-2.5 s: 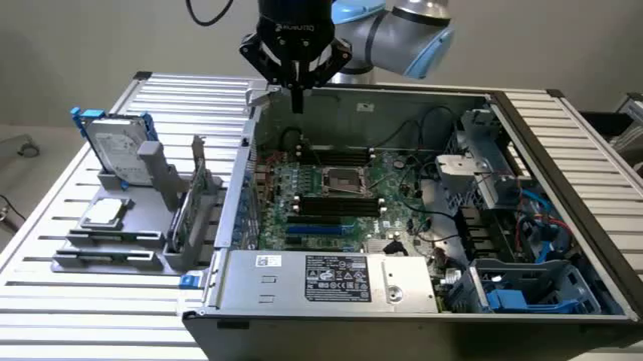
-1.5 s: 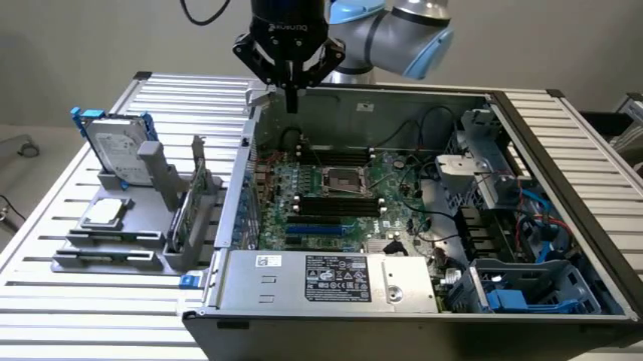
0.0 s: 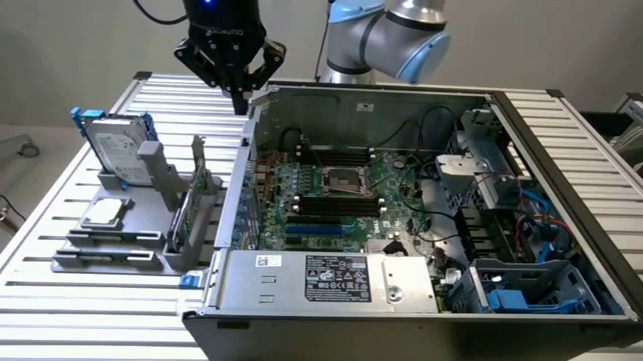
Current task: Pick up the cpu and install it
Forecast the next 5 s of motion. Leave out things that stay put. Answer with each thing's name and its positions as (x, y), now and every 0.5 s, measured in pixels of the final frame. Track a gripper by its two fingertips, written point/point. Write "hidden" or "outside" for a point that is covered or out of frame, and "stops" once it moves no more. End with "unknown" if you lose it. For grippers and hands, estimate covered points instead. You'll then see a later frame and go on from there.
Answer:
gripper: (242, 111)/(242, 111) (226, 111)/(226, 111) (211, 110)/(211, 110) (196, 108)/(195, 108) (179, 109)/(179, 109) (164, 109)/(163, 109) (148, 110)/(148, 110) (134, 109)/(133, 109) (119, 109)/(119, 109) (104, 109)/(103, 109) (91, 110)/(91, 110)

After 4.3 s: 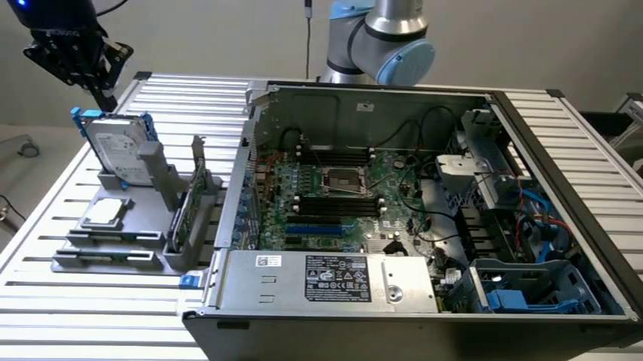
gripper: (110, 109)/(110, 109) (95, 110)/(95, 110) (87, 111)/(87, 111) (82, 114)/(82, 114) (82, 114)/(82, 114) (82, 114)/(82, 114) (86, 114)/(79, 114) (92, 114)/(72, 113) (99, 115)/(64, 113) (101, 121)/(62, 120) (100, 132)/(61, 130)

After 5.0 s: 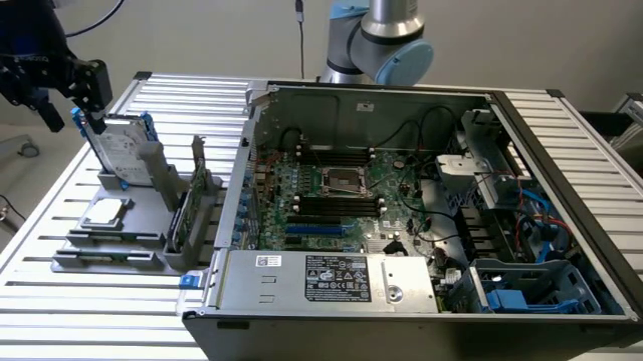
gripper: (100, 132)/(61, 130) (99, 143)/(59, 141) (98, 153)/(59, 151) (100, 158)/(61, 157) (103, 163)/(64, 162) (105, 168)/(67, 167) (107, 173)/(69, 173) (107, 178)/(69, 178) (106, 181)/(68, 182) (107, 186)/(69, 187) (109, 190)/(72, 191)

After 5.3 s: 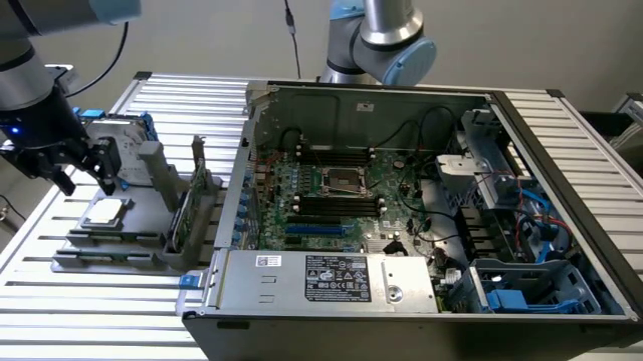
gripper: (110, 192)/(74, 193) (113, 196)/(76, 197) (115, 200)/(79, 201) (116, 202)/(80, 203) (117, 203)/(82, 204) (118, 204)/(83, 205) (120, 206)/(85, 207) stops

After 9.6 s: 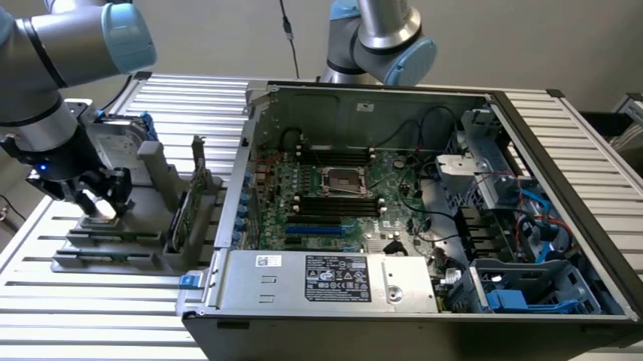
silver square CPU: (103, 212) (99, 205) (94, 198) (90, 191) (85, 184) (81, 174) (78, 162) (78, 149) (85, 136) (94, 125) (107, 115)
gripper: (120, 212)/(93, 211) (119, 209)/(91, 208) (115, 204)/(87, 203) (110, 195)/(81, 195) (104, 186)/(74, 185) (100, 175)/(69, 175) (99, 164)/(67, 163) (101, 151)/(68, 150) (106, 138)/(72, 137) (115, 125)/(79, 124) (125, 112)/(88, 111)

